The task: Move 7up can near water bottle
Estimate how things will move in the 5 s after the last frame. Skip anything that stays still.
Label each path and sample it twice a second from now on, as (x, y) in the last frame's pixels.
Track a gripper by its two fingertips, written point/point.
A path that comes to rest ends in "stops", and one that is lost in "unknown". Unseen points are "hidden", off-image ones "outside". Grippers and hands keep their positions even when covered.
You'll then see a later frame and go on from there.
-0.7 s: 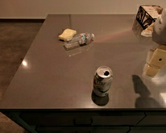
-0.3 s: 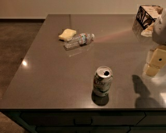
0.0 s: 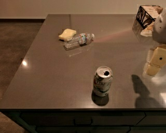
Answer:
7up can: (103, 81) (103, 81) (103, 81) (103, 81) (103, 81) (103, 81) (103, 81) (102, 82) (101, 76) (98, 67) (93, 55)
robot gripper: (141, 34)/(146, 77) (134, 40)/(146, 87) (126, 49)/(144, 100) (115, 54)/(134, 107) (108, 55)/(123, 106) (103, 56)/(115, 101) (100, 63)/(110, 96) (97, 70)/(106, 91) (95, 67)/(102, 83) (93, 57)/(98, 73) (91, 46)/(92, 59)

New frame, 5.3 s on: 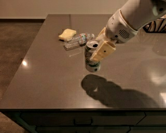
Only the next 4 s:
7up can: (93, 56) (93, 54) (92, 49) (91, 43) (89, 40) (88, 39) stops
robot gripper: (90, 46)/(91, 60) (90, 45)/(90, 58) (89, 41)/(89, 52) (89, 36)/(88, 45) (87, 34)/(86, 43) (86, 33)/(85, 41) (86, 33)/(85, 41) (86, 33)/(84, 41) (87, 30)/(81, 44)

